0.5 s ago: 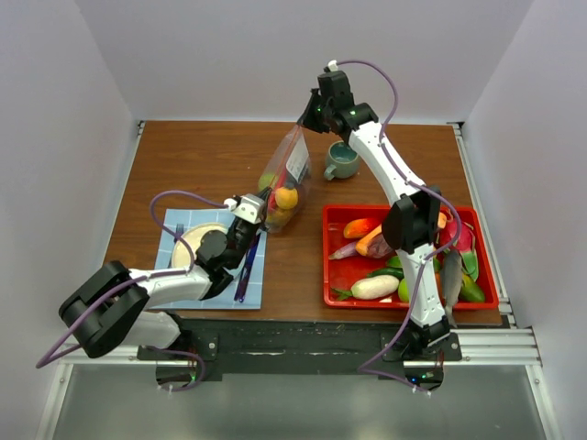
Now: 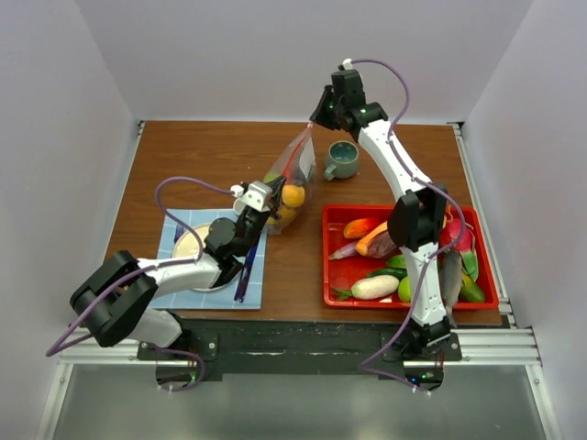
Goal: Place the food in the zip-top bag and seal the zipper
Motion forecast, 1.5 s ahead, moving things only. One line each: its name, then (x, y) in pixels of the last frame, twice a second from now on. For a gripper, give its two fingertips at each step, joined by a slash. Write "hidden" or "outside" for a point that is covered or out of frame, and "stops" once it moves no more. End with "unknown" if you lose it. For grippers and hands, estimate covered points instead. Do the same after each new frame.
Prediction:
clear zip-top bag with toy food: (292, 183) (300, 212) (306, 218) (306, 218)
robot's left gripper: (285, 176)/(285, 176) (294, 161)/(304, 167) (285, 146)/(317, 156) (252, 186)/(284, 189)
robot's right gripper: (313, 117)/(316, 119) (330, 99)/(345, 105) (333, 127)/(359, 137) (355, 185)/(383, 193)

